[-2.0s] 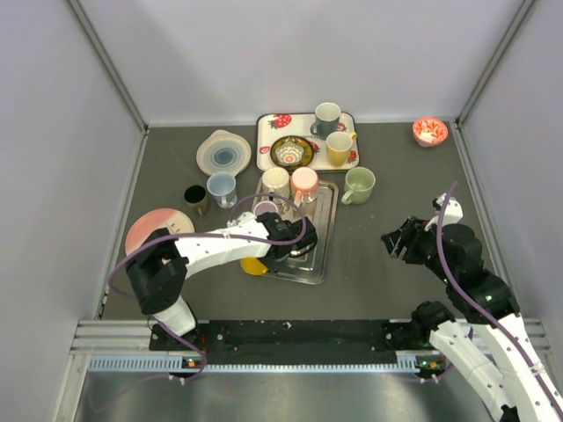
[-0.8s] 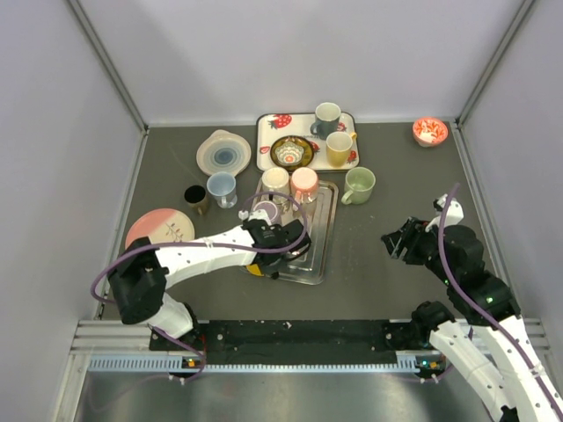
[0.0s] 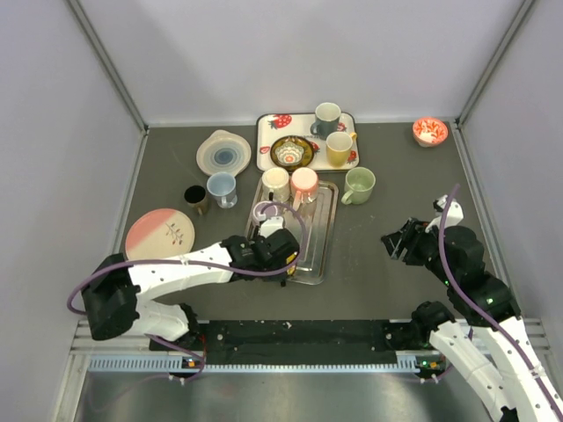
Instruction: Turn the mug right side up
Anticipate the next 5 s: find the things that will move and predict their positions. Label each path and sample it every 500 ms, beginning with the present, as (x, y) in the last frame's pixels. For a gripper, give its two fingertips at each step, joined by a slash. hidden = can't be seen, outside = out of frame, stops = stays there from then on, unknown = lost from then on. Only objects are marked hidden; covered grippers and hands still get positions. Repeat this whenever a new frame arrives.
yellow mug with black handle: (281, 260) (281, 254) (293, 219) (301, 190) (312, 188) (333, 173) (343, 162) (349, 154) (349, 150) (349, 147) (345, 157)
robot's left gripper: (281, 274)/(285, 274) (278, 270)/(281, 271) (290, 242)/(292, 243) (310, 199)/(311, 199) (319, 202)/(319, 203) (335, 191)/(336, 191) (352, 173)/(352, 174) (355, 168)/(355, 169) (349, 164)/(348, 165) (351, 161)/(351, 161) (348, 168)/(348, 168)
robot's right gripper: (384, 236)/(400, 238) (382, 237)/(398, 239) (364, 241)/(377, 240) (348, 238)/(348, 237) (356, 229)/(347, 229) (352, 218)/(339, 222) (355, 197)/(339, 202) (357, 186)/(340, 189) (356, 186)/(340, 188) (353, 179)/(340, 181) (351, 188)/(336, 189)

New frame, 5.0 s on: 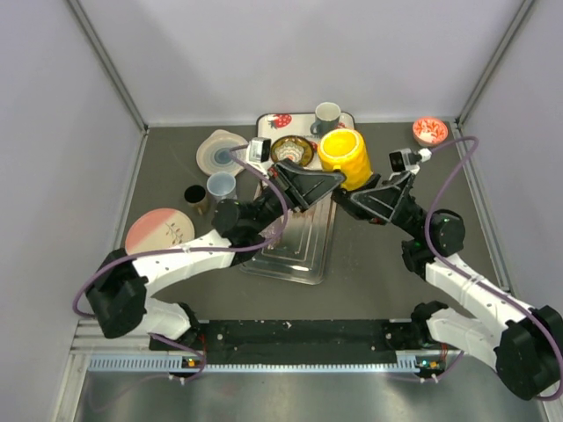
yellow mug with black handle: (345, 158) (325, 189) (314, 212) (314, 231) (311, 228) (306, 233) (306, 234) (304, 238) stops
robot's left gripper: (343, 173)/(342, 173) (324, 204)/(324, 204) (323, 226)/(323, 226) (321, 239)/(322, 239) (320, 235)/(321, 235) (315, 241)/(316, 241) (312, 246)/(315, 245) (301, 254)/(307, 253) (274, 264)/(299, 264) (258, 261)/(284, 254) (253, 264)/(279, 254)
robot's right gripper: (351, 195)/(335, 194) (355, 245)/(350, 227) (347, 250)/(352, 238) (351, 251)/(360, 241) (351, 252)/(361, 241) (351, 251)/(361, 240) (352, 250)/(362, 240) (351, 251)/(362, 241) (352, 252)/(363, 242) (355, 255)/(366, 245) (355, 258)/(366, 247)

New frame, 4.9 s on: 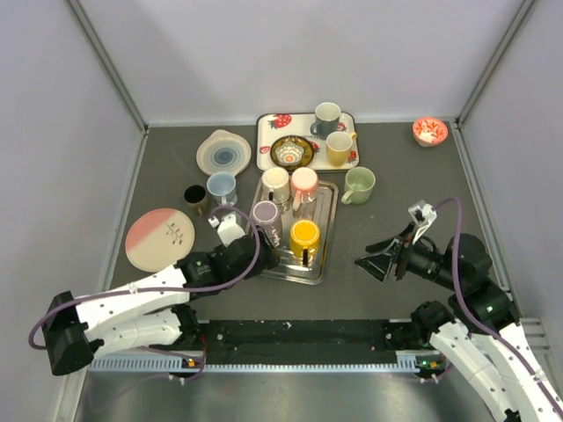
yellow mug with black handle: (304, 238) (306, 238) hidden hidden hidden (311, 236) (328, 217) (330, 192) (338, 201) (340, 202) (338, 197)
robot's left gripper: (251, 265)/(278, 254) (277, 262)/(307, 264) (286, 255)/(308, 256) (292, 249)/(305, 248) (297, 248)/(299, 248) (297, 252)/(299, 252) (317, 230)/(319, 230) (330, 216)/(331, 216) (334, 226)/(335, 226) stops
robot's right gripper: (355, 258)/(366, 248) (354, 257)/(366, 248) (354, 257)/(367, 247) (354, 257)/(367, 247) (354, 258)/(366, 248) (354, 258)/(366, 248) (357, 252)/(367, 246) (350, 246)/(348, 238) (347, 236)/(344, 228) (339, 232)/(337, 228) (336, 226)/(336, 225)

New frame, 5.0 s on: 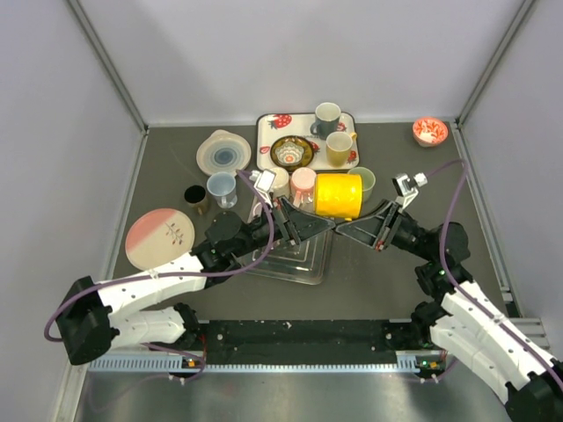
yellow mug with black handle: (338, 196) (336, 191) (364, 181) (399, 175) (401, 179) (395, 183) stops
robot's left gripper: (335, 223)/(335, 223) (328, 225)/(331, 228) (299, 224)/(306, 224) (264, 227)/(275, 224) (249, 236)/(262, 233) (246, 238)/(259, 235) (241, 239)/(261, 236) (233, 232)/(261, 234) (248, 231)/(272, 238) (247, 228)/(267, 235) (256, 229)/(265, 232)
robot's right gripper: (336, 225)/(336, 224) (337, 219)/(337, 219) (361, 207)/(363, 207) (403, 193)/(406, 193) (397, 199)/(399, 199) (391, 201)/(393, 201) (384, 195)/(398, 199) (381, 196)/(396, 199) (373, 214)/(387, 214) (369, 221)/(383, 221) (367, 222)/(381, 223)

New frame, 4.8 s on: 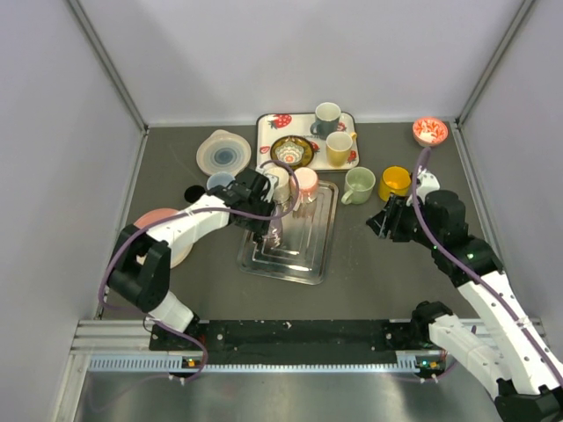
purple mug: (269, 221) (271, 221) (273, 219) (282, 209) (295, 194) (313, 191) (328, 197) (330, 193) (330, 189) (333, 187) (377, 156)
robot's left gripper: (253, 228)/(266, 232) (258, 231)/(265, 233) (262, 233)/(263, 233) (269, 229)/(270, 230) (290, 220)/(291, 220) (309, 215)/(309, 215) (320, 223)/(320, 223) (325, 220)/(326, 221) (325, 216)/(325, 216) (322, 222)/(323, 226) (284, 219)/(288, 225)
robot's right gripper: (368, 221)/(381, 222) (367, 222)/(381, 223) (367, 222)/(381, 223) (362, 230)/(374, 229) (341, 239)/(346, 239) (338, 232)/(334, 230) (330, 230)/(327, 227) (327, 223)/(323, 222) (326, 220)/(325, 220) (330, 219)/(330, 219) (364, 186)/(366, 186)

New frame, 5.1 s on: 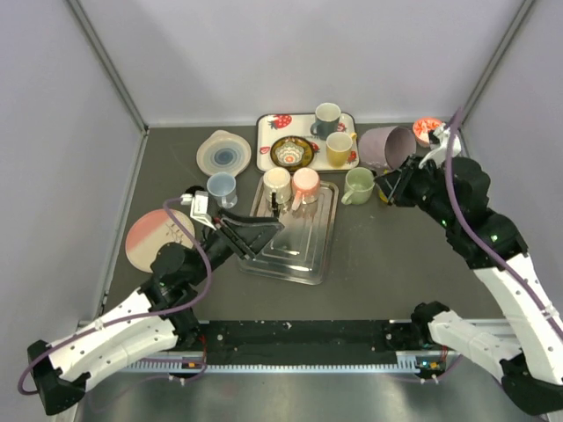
purple mug: (387, 149) hidden hidden hidden (428, 188) stops
robot's left gripper: (277, 218)/(282, 223) (259, 231)/(269, 230) (249, 243)/(261, 240) (249, 245)/(264, 241) (250, 247)/(268, 244) (245, 226)/(271, 224) (254, 209)/(275, 211) (262, 193)/(280, 196) (263, 194)/(277, 196) (267, 197)/(274, 198) (267, 201)/(270, 202)
robot's right gripper: (378, 177)/(381, 178) (435, 186)/(437, 188) (429, 198)/(431, 199) (423, 204)/(425, 205) (417, 202)/(429, 207) (425, 180)/(442, 190) (386, 211)/(402, 217) (380, 217)/(395, 221) (377, 223)/(392, 226) (376, 224)/(391, 228) (376, 227)/(390, 231)

